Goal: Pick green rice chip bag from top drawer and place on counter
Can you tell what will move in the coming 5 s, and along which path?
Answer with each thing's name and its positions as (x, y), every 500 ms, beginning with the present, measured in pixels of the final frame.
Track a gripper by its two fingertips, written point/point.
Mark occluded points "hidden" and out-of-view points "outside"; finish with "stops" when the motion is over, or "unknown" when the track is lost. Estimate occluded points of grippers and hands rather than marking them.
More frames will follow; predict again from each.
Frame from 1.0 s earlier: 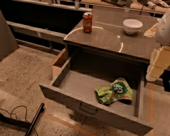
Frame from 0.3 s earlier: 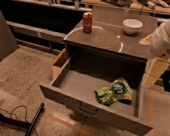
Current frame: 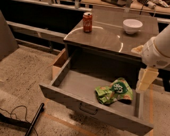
green rice chip bag: (114, 92) (114, 92) (114, 92) (114, 92) (114, 93) (116, 94) (117, 96) (121, 87) (126, 76) (127, 58) (125, 39)
robot gripper with yellow fingers: (131, 51)/(139, 92) (122, 61)/(132, 98) (115, 71)/(125, 104) (111, 76)/(120, 105) (110, 81)/(116, 104) (112, 85)/(116, 102) (115, 89)/(117, 99) (120, 81)/(120, 91) (127, 69)/(125, 80) (128, 51)/(125, 62) (126, 32)/(123, 44)

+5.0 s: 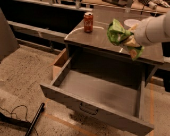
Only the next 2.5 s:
green rice chip bag: (125, 39) (118, 29) (110, 26) (108, 29) (108, 32) (108, 32)
robot gripper with yellow fingers: (126, 32)/(123, 44) (117, 24)/(115, 34) (109, 22)/(109, 31) (107, 23)/(107, 33) (107, 24)/(108, 36) (120, 15)/(117, 44)

